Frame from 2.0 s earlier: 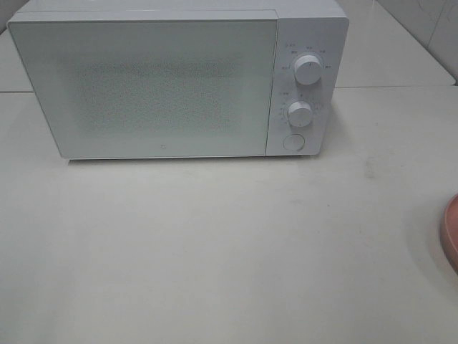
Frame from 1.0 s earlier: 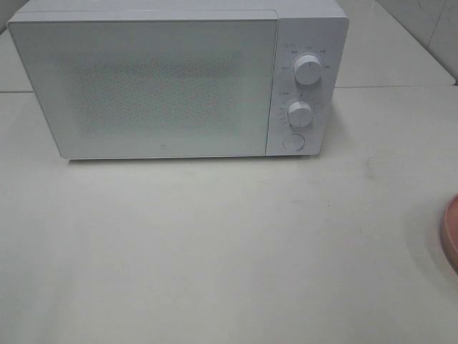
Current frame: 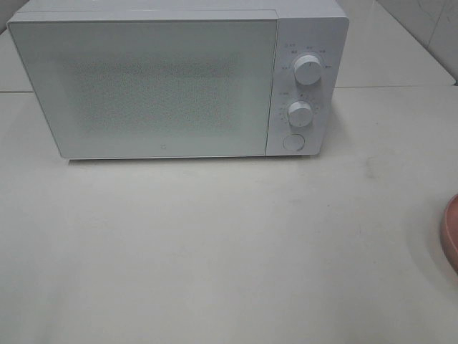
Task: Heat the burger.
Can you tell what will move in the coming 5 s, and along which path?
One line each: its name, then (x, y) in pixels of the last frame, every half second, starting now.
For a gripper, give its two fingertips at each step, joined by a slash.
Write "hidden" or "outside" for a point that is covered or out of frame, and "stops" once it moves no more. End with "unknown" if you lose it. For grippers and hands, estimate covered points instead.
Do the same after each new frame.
black robot gripper: outside outside outside (410, 105)/(414, 96) (370, 115)/(374, 106) (336, 126)/(341, 119) (305, 146)/(310, 142) (291, 147)/(296, 144) (291, 145)/(296, 141) (300, 147)/(304, 142) (310, 167)/(312, 162)

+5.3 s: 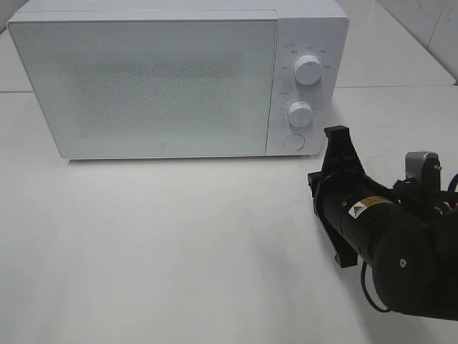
white microwave door: (152, 88) (152, 88) (152, 88) (152, 88) (152, 88) (152, 88) (152, 88) (152, 88) (152, 92) (129, 126) (111, 143)
black robot gripper: (316, 180)/(316, 174) (312, 170)/(312, 165) (309, 161)/(309, 156) (304, 155)/(304, 150) (296, 149)/(296, 145) (295, 143)/(295, 139) (295, 145)/(295, 140) (293, 145)/(293, 140) stops

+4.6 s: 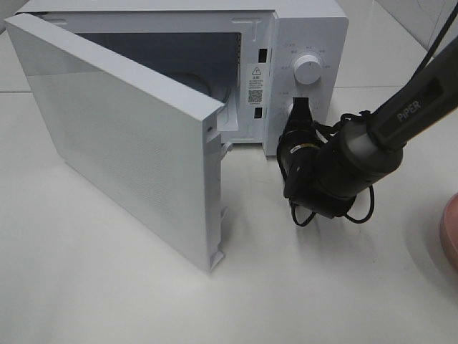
white microwave door: (123, 134) (108, 145) (102, 149) stops
black robot gripper: (290, 144)/(290, 140) (292, 142)/(292, 138) (294, 143)/(294, 139) (296, 152)/(294, 147) (315, 170)/(320, 161) (347, 193)/(364, 176) (379, 215)/(408, 190) (416, 215)/(439, 194) (435, 225)/(457, 205) (427, 240)/(457, 218) (422, 252)/(457, 228)

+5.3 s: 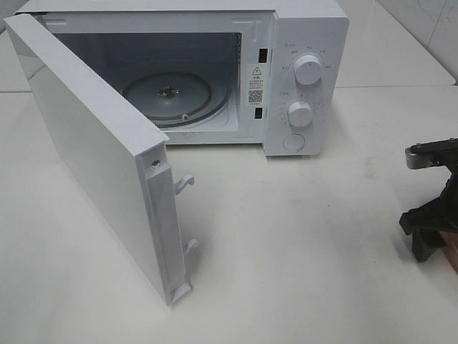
pink plate: (452, 233) (454, 233) (455, 233) (455, 232) (455, 227) (454, 218) (453, 210) (446, 207) (435, 209) (420, 204) (405, 193)
burger: hidden hidden hidden hidden hidden hidden hidden (457, 179) (453, 174) (440, 165) (423, 156)
black robot gripper: (421, 259)/(457, 234) (436, 259)/(456, 244) (449, 258)/(456, 251) (453, 260)/(457, 253) (455, 257)/(457, 249) (457, 248)/(457, 240) (457, 241)/(457, 232) (455, 241)/(457, 232) (446, 244)/(448, 234) (432, 241)/(434, 229) (418, 232)/(420, 221)

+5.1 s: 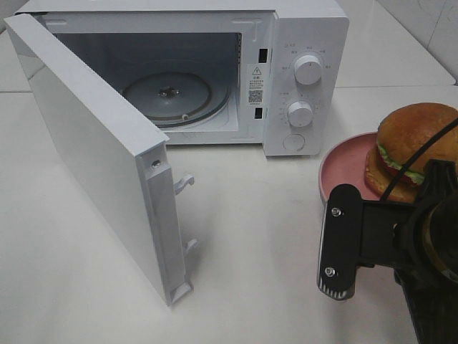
pink plate: (402, 191) (366, 181) (335, 177) (313, 176) (302, 180) (293, 186) (282, 175) (270, 163) (255, 155) (235, 150) (216, 146)
burger: (419, 155) (371, 143) (332, 135) (302, 132) (289, 139) (281, 147) (270, 136) (259, 124) (244, 116) (223, 113) (203, 110)
black robot gripper: (415, 231)/(417, 219) (389, 223)/(392, 212) (367, 216)/(370, 204) (355, 205)/(359, 194) (351, 207)/(356, 197) (349, 213)/(355, 202) (337, 199)/(343, 189) (324, 186)/(330, 176) (307, 174)/(312, 165) (281, 165)/(286, 156) (254, 156)/(259, 148)

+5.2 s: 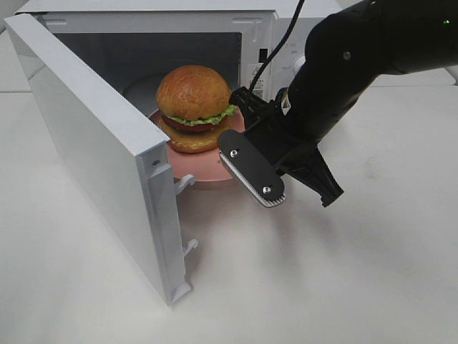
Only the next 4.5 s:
pink plate: (208, 144) (191, 135) (177, 116) (170, 106) (168, 100) (165, 97) stops
burger: (195, 109) (179, 102) (167, 87) (165, 75) (170, 67) (169, 64) (163, 64) stops
black robot gripper: (244, 153)/(248, 144) (222, 141)/(226, 132) (203, 125)/(207, 117) (193, 116)/(196, 108) (188, 112)/(191, 104) (181, 110)/(184, 102) (175, 107)/(177, 99) (183, 113)/(185, 94) (191, 120)/(193, 88) (200, 127)/(201, 83)

